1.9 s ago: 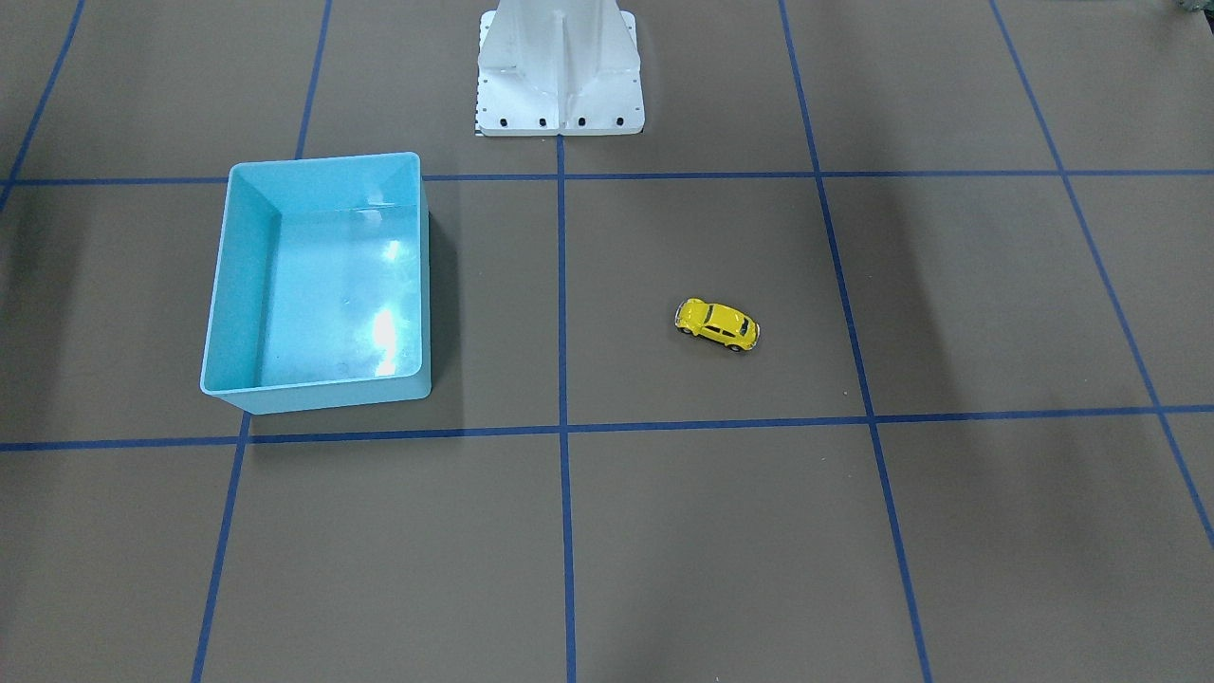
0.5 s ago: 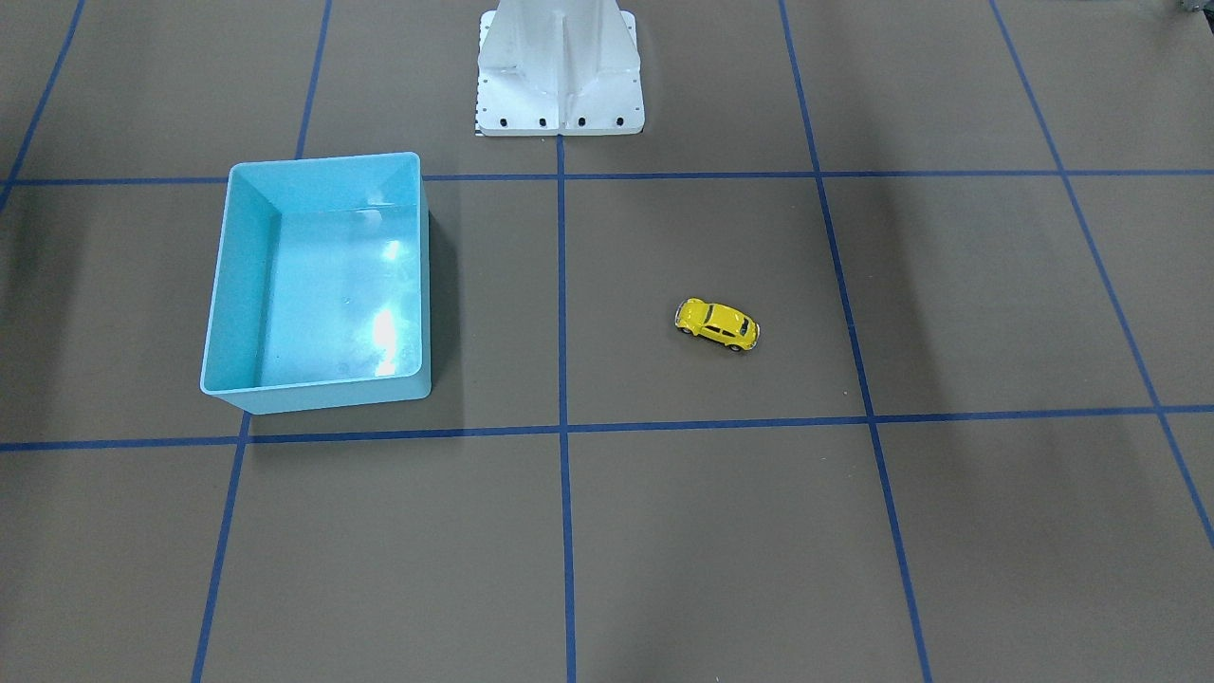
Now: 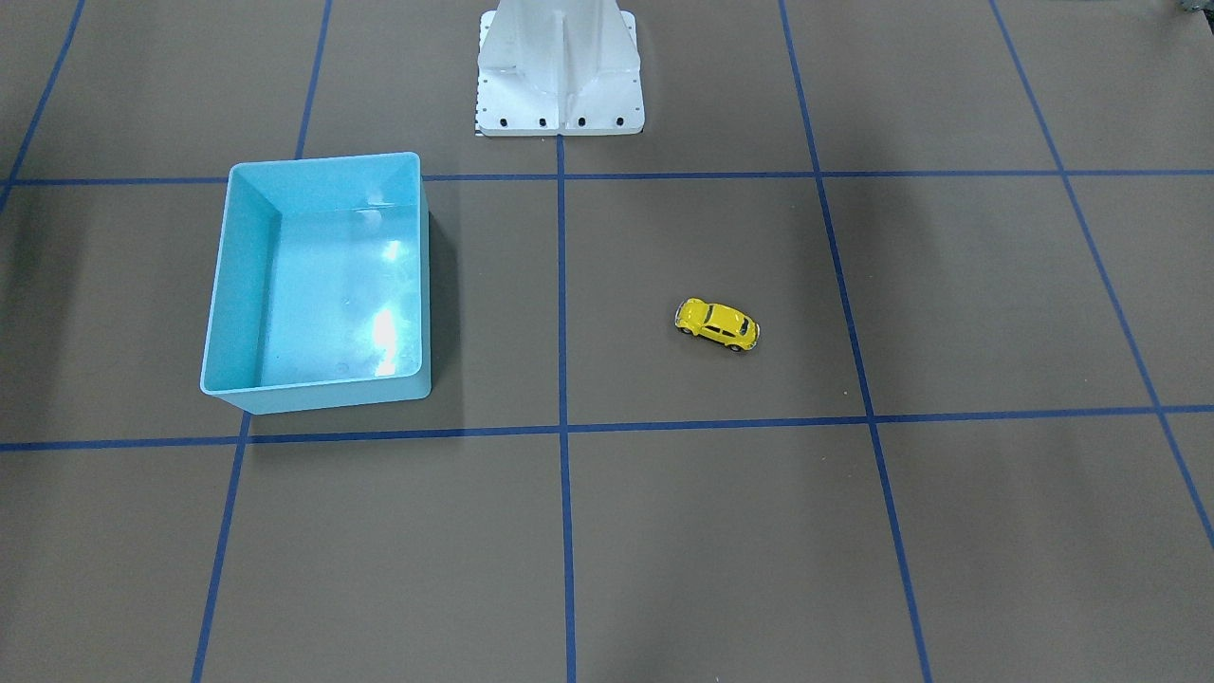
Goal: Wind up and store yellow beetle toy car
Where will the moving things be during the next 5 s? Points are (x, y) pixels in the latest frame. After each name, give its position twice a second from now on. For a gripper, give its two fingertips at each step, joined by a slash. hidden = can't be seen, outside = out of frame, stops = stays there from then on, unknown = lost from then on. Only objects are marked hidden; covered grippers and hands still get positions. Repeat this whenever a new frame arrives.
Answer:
robot's left gripper: outside outside/(1199, 202) (1140, 236)/(1056, 209) (989, 237)/(916, 194) (809, 236)/(761, 187) (737, 260)/(719, 205) (720, 295)/(719, 238) (723, 324)/(721, 266) (715, 342)/(714, 285) (705, 349)/(705, 291) (698, 343)/(700, 286)

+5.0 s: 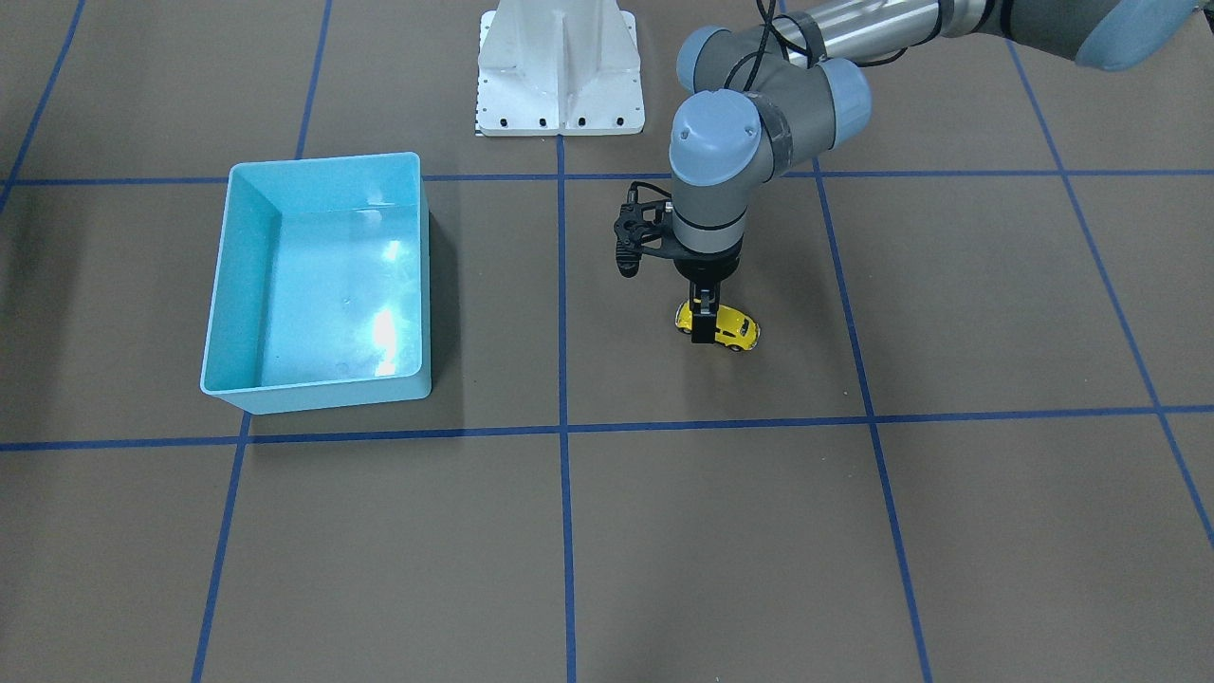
robot's left gripper: (699, 344)/(700, 286) (692, 337)/(698, 281) (686, 339)/(693, 284) (686, 343)/(694, 288) (689, 346)/(698, 291) (692, 347)/(702, 300) (696, 343)/(702, 313) (705, 348)/(709, 317) (706, 346)/(706, 316) (707, 350)/(704, 320) (698, 344)/(694, 314)

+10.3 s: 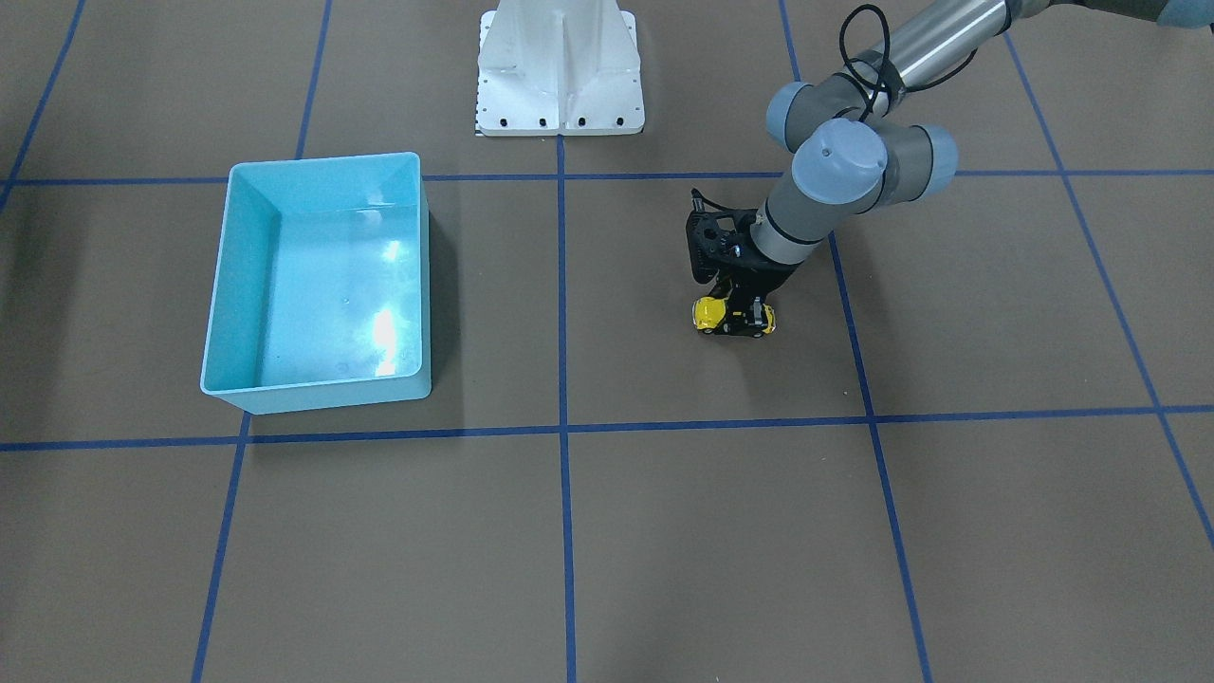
yellow beetle toy car: (734, 317) (752, 311) (770, 306) (789, 302) (811, 298) (703, 296) (592, 293) (484, 288) stops
robot's left gripper: (716, 336)/(711, 307) (734, 330)/(728, 300) (752, 325)/(746, 296) (771, 323)/(764, 294) (794, 320)/(786, 290) (827, 323)/(812, 269) (842, 323)/(826, 268) (890, 328)/(867, 273) (964, 332)/(930, 275) (1028, 324)/(975, 272) (1098, 322)/(1034, 281)

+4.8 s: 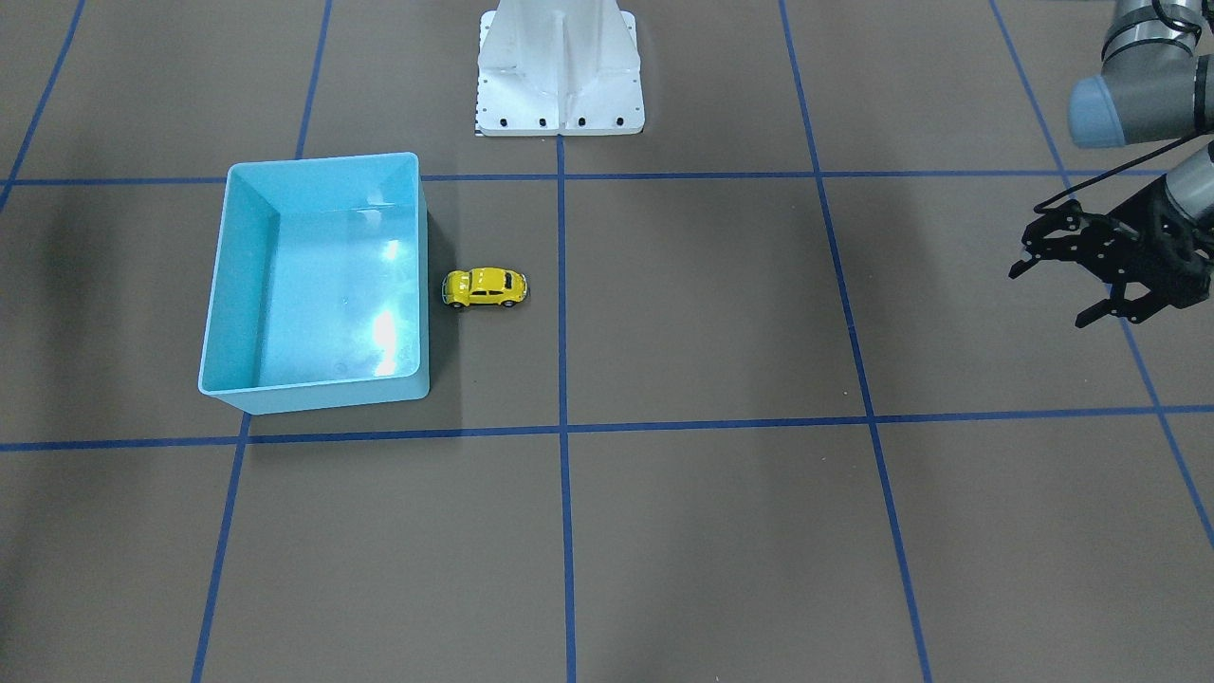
robot's left gripper: (1072, 322)/(1011, 277) (1147, 324)/(1079, 290) outside/(1171, 286) outside outside outside outside outside outside outside outside
robot's right gripper: outside outside (196, 225)/(109, 290) (362, 216)/(321, 287) (465, 250)/(447, 316) (476, 238)/(468, 296) (474, 230)/(468, 286) (472, 244)/(469, 299) (474, 249)/(472, 303) stops

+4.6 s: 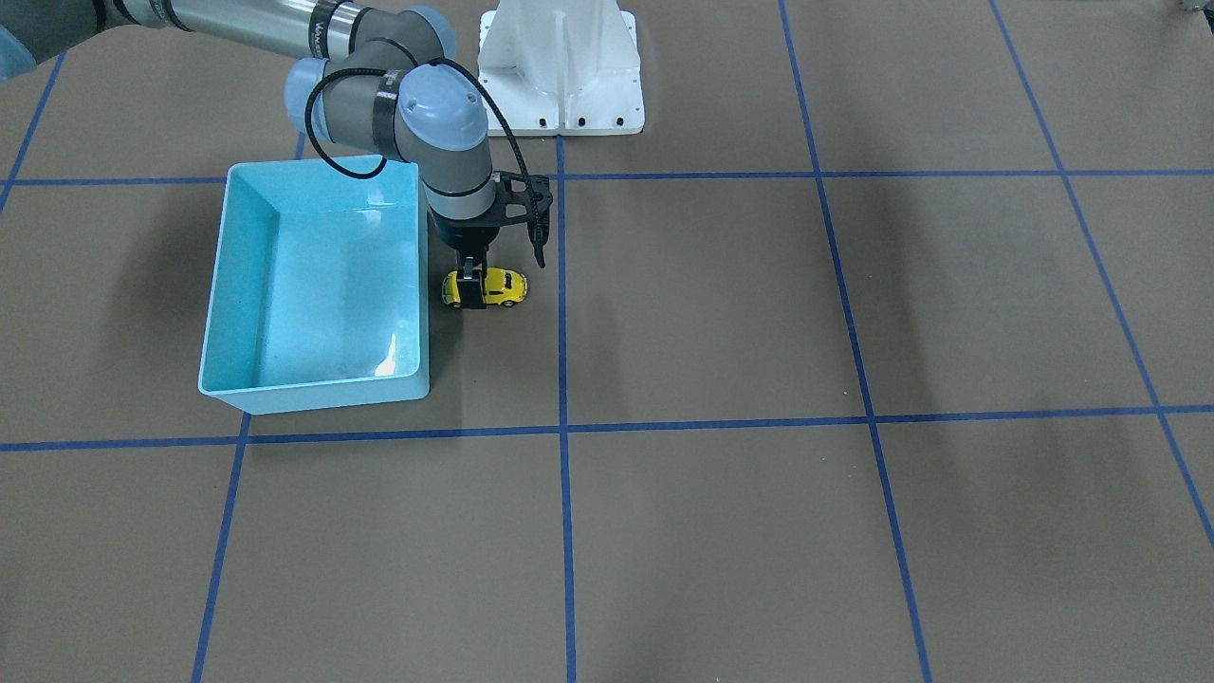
yellow beetle toy car: (484, 288) (484, 277) (484, 265) (446, 254) (381, 245) (329, 240) (331, 256) (333, 272) (337, 276) (341, 277) (346, 283)
robot's right gripper: (472, 255)/(469, 309) (473, 257)/(472, 305) (474, 265)/(473, 292) (477, 223)/(473, 251) (387, 220)/(379, 251) (307, 228)/(304, 260) (303, 265)/(302, 296) (319, 264)/(319, 294) (322, 262)/(323, 292) (325, 260)/(326, 291) (325, 238)/(327, 299)

